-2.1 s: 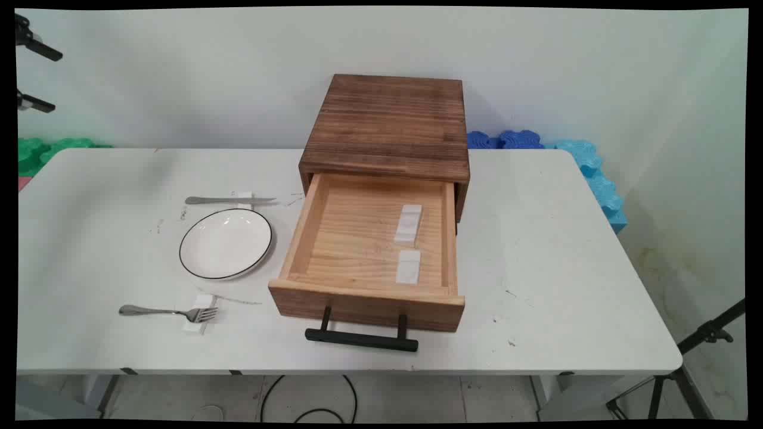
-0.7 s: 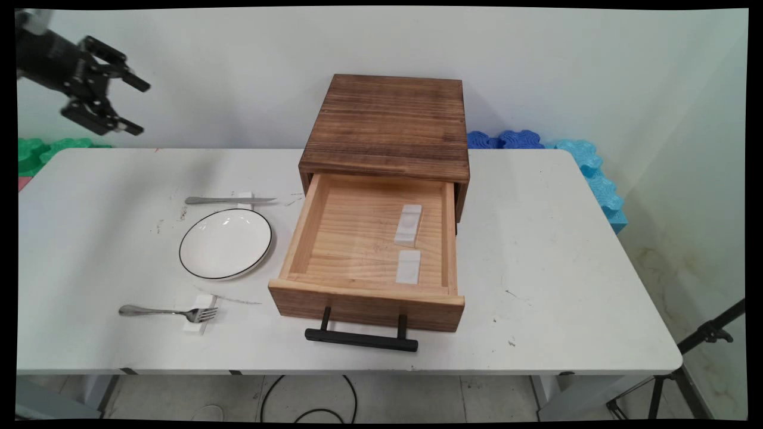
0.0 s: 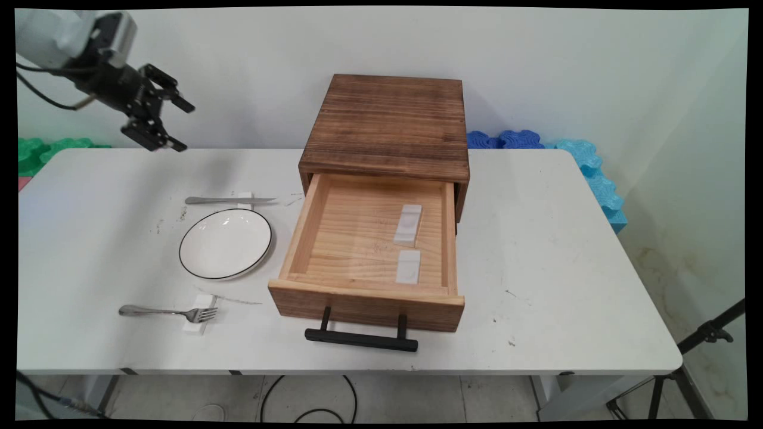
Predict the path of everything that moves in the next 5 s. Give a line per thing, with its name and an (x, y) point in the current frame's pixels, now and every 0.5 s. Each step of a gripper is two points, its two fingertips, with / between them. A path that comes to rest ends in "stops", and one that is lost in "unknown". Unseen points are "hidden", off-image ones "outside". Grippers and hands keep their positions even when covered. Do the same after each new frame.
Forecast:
silver table knife: (230, 200) (230, 200) (230, 200) (230, 200) (230, 200) (230, 200) (230, 200) (231, 197) (228, 199) (218, 190) (209, 182)
black robot gripper: (185, 149)/(193, 110) (200, 170)/(210, 133) (211, 191)/(223, 156) (215, 199)/(228, 168) (216, 204)/(230, 173) (219, 206)/(232, 177) (223, 206)/(234, 182) (230, 199)/(233, 194) (227, 201)/(230, 197) (217, 193)/(221, 188) (207, 185)/(211, 180)

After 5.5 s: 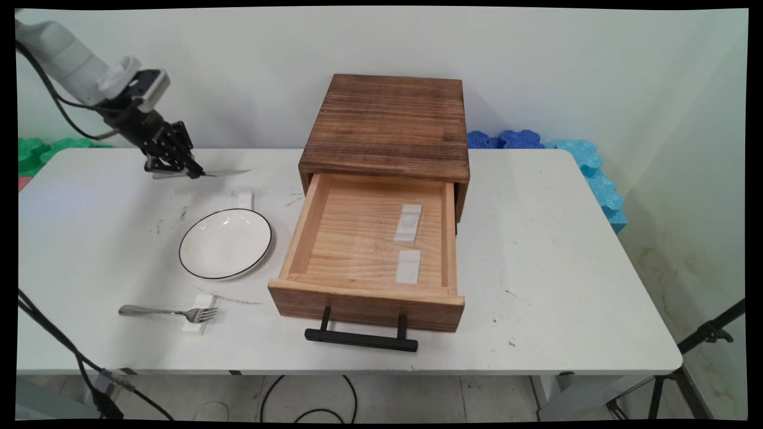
silver table knife: (200, 174) (189, 156) (200, 147) (215, 139) (243, 139) (290, 150) (333, 164) (362, 178) (379, 188) (386, 196) (389, 204)
black robot gripper: (198, 178)/(203, 172) (186, 160)/(192, 154) (195, 151)/(201, 144) (210, 144)/(216, 137) (237, 145)/(243, 137) (283, 156)/(290, 149) (326, 170)/(332, 163) (357, 183)/(362, 176) (374, 193)/(379, 186) (383, 201)/(386, 194) (385, 209)/(389, 202)

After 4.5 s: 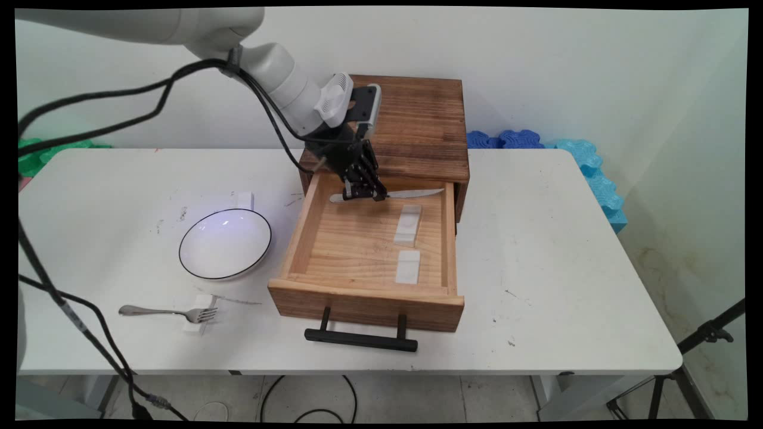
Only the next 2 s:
silver table knife: (386, 195) (389, 204) (390, 214) (390, 222) (392, 223)
black robot gripper: (383, 200)/(386, 193) (385, 208)/(389, 201) (386, 218)/(390, 211) (388, 225)/(391, 218) (390, 228)/(392, 220)

